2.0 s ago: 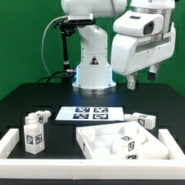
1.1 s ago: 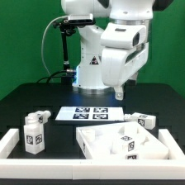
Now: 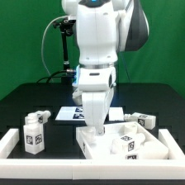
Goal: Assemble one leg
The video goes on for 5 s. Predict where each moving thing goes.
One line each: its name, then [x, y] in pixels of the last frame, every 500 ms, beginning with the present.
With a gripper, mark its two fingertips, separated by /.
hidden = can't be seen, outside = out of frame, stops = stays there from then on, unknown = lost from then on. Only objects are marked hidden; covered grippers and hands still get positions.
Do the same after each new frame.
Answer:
white square tabletop: [119, 143] [119, 143] [105, 144] [119, 143] [119, 143] [119, 143] [125, 144] [132, 144] stops
white table leg with tags: [128, 143] [128, 143] [101, 146] [114, 144] [116, 144] [116, 144] [121, 147] [130, 148] stops
gripper: [101, 131]/[105, 120] [102, 138]/[105, 128] [104, 134]/[104, 132] [118, 132]/[119, 130] [120, 131]/[121, 130] [120, 131]/[121, 130] [118, 133]/[118, 132] [120, 133]/[120, 131] [119, 138]/[119, 127] [116, 118]/[122, 107] [113, 117]/[127, 107]

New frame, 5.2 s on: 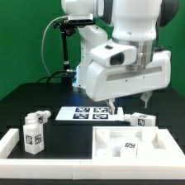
white table leg with tags: [130, 149] [130, 149] [130, 149] [130, 149] [130, 149] [130, 149] [130, 149] [131, 149] [132, 144] [125, 124] [124, 114]
gripper: [115, 113]/[137, 106] [117, 112]/[145, 110] [121, 115]/[150, 113] [125, 120]/[154, 114] [117, 136]/[148, 131] [115, 140]/[146, 134] [119, 142]/[150, 142] [117, 150]/[148, 148] [126, 149]/[140, 149] [117, 116]/[129, 115] [117, 113]/[130, 113]

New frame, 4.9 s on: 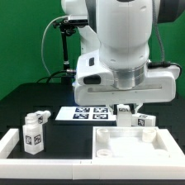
white table leg with tags: [124, 114] [115, 109] [107, 109] [104, 115] [102, 117] [102, 117] [102, 117] [103, 118] [105, 118] [110, 101] [115, 100]
gripper: [117, 113]/[130, 113] [102, 109]/[114, 108] [102, 106]/[113, 105] [95, 117]/[105, 116] [96, 116]/[106, 115] [89, 118]/[112, 117] [90, 119]/[114, 118] [93, 119]/[115, 118] [99, 122]/[110, 121] [104, 103]/[115, 102] [109, 98]/[121, 97]

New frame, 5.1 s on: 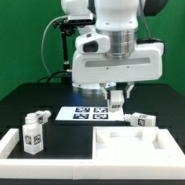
white table leg with tags: [116, 101] [131, 104] [145, 107] [151, 116] [157, 125] [162, 132] [162, 134] [162, 135] stops
gripper: [110, 98]/[122, 97] [134, 91]/[148, 89] [139, 95]/[153, 94] [154, 111]/[168, 109] [152, 114]/[167, 112] [156, 120]/[170, 118] [154, 124]/[168, 122] [153, 126]/[170, 124] [155, 129]/outside [146, 133]/[177, 126] [146, 134]/[177, 128]

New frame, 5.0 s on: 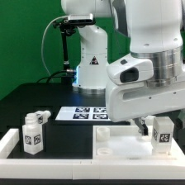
gripper: [146, 134]/[177, 128] [154, 131]/[169, 131] [159, 129]/[170, 132] [155, 129]/[173, 134] [146, 132]/[179, 131] [146, 136]/[174, 131] [152, 134]/[167, 133] [155, 130]/[164, 134] [153, 129]/[170, 135] [147, 130]/[180, 131] [145, 134]/[177, 130]

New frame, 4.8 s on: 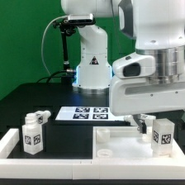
gripper: [146, 133]/[178, 129] [151, 133]/[172, 131] [159, 131]/[170, 134] [161, 131]/[169, 136] [144, 132]/[177, 134] [146, 135]/[178, 132] [156, 133]/[171, 134] [159, 133]/[169, 137] [158, 132]/[171, 138] [157, 128]/outside [150, 132]/[183, 136]

